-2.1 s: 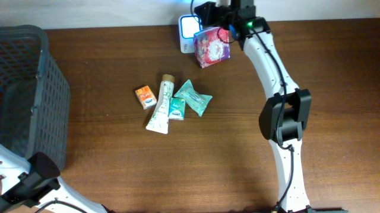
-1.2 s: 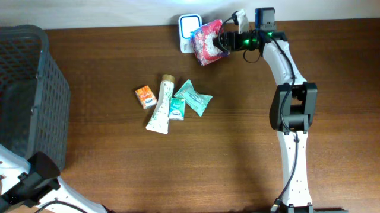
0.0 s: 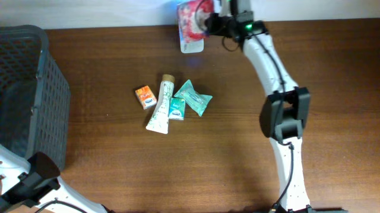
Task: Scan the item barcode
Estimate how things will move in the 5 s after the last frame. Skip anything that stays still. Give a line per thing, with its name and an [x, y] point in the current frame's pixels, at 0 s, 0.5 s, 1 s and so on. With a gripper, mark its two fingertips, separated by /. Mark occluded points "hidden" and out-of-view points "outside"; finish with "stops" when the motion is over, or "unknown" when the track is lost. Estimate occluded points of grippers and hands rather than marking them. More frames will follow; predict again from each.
red and purple packet: [195, 20] [298, 63] [339, 80] stops
teal wipes pouch: [193, 98] [193, 98] [193, 98] [194, 98] [213, 99] [228, 100] [233, 100] [239, 100] [245, 99] [243, 102] [235, 106]
robot's right gripper: [207, 22]/[208, 22] [341, 69]/[347, 75] [279, 53]/[291, 61] [186, 102]/[201, 93] [208, 104]/[208, 104] [215, 100]/[237, 95] [213, 91]/[214, 91] [232, 96]/[237, 96] [236, 93]/[248, 90] [251, 97]/[255, 96] [211, 114]/[213, 114]

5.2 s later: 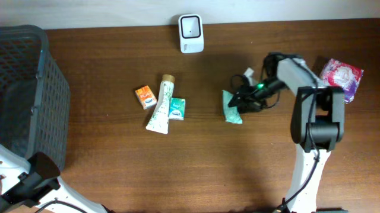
teal wipes pouch: [232, 107] [224, 107] [224, 108] [258, 102] [263, 115] [260, 112] [264, 110] [265, 109] [269, 108] [249, 110] [246, 110]
robot's right gripper: [231, 106]/[239, 111] [227, 94]/[252, 94] [219, 103]/[224, 104] [257, 93]/[257, 93] [245, 111]/[256, 108] [253, 103]/[271, 100] [266, 101]/[287, 104] [260, 109]/[261, 109] [274, 100]/[274, 100] [235, 110]/[249, 107] [251, 100]/[251, 100]

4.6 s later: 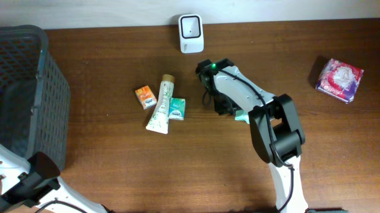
teal wipes pouch: [243, 111] [246, 109] [244, 110] [241, 111] [240, 111] [239, 110] [239, 107] [237, 103] stops
robot's left gripper: outside outside outside outside outside outside outside outside outside [157, 37]/[183, 39] [217, 101]/[240, 102]
robot's right gripper: [231, 114]/[246, 110] [250, 103]/[250, 103] [250, 109]/[250, 109] [243, 116]/[243, 116] [244, 93]/[260, 94] [230, 107]/[244, 104] [245, 101]/[245, 101] [251, 62]/[281, 63] [330, 65]/[353, 85] stops

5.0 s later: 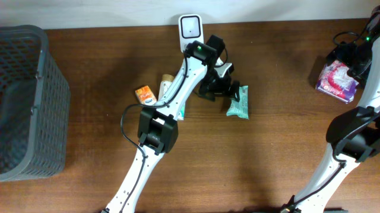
teal wipes pouch: [238, 102] [231, 93] [191, 35] [185, 39] [200, 53] hidden [211, 95] [211, 95] [210, 95] [204, 94] [199, 92]
robot's left gripper: [216, 99]/[240, 100] [238, 105]/[238, 105] [185, 38]/[185, 38] [180, 39]/[180, 39] [202, 55]/[202, 55] [208, 89]/[215, 93] [154, 63]/[181, 67] [107, 59]/[135, 56] stops
robot's right gripper: [329, 65]/[353, 85] [329, 65]/[353, 85] [329, 65]/[353, 85] [329, 65]/[353, 85] [329, 65]/[353, 85] [329, 65]/[353, 85] [329, 65]/[353, 85] [304, 54]/[324, 73] [214, 91]/[220, 95] [211, 87]/[218, 89] [195, 89]/[213, 92]

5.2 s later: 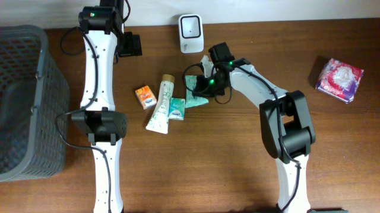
teal wipes pouch: [196, 91] [194, 87] [192, 82] [191, 78] [219, 30] [319, 62] [367, 101] [361, 107] stops
small teal tissue pack: [177, 109] [177, 109] [177, 109] [177, 109] [177, 109] [177, 109] [177, 109] [179, 110] [182, 111] [185, 112] [207, 70]
robot's right gripper: [195, 95]/[197, 95] [188, 60]/[209, 58] [188, 82]/[205, 81] [187, 80]/[188, 80] [185, 29]/[185, 29] [347, 68]/[347, 68] [356, 83]/[364, 100] [289, 48]/[307, 63] [175, 107]/[187, 108] [188, 116]/[188, 116] [209, 76]/[209, 76]

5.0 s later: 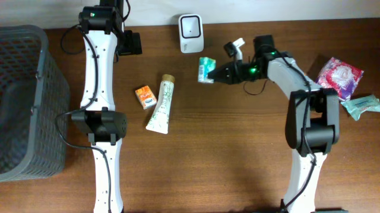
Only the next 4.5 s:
small teal tissue pack: [207, 70] [201, 73] [202, 44] [204, 21] [230, 31] [341, 80] [365, 83] stops
white tube with gold cap: [162, 105] [162, 105] [162, 105] [162, 105] [162, 105] [162, 105] [162, 105] [162, 105] [161, 105] [172, 104]
robot's right gripper: [209, 76]/[209, 76] [203, 78]/[203, 78] [207, 91]/[207, 91] [197, 24]/[197, 24] [265, 18]/[265, 18] [372, 83]/[372, 85] [325, 46]/[341, 63] [171, 89]/[191, 89] [165, 100]/[179, 100] [175, 101]/[182, 100]

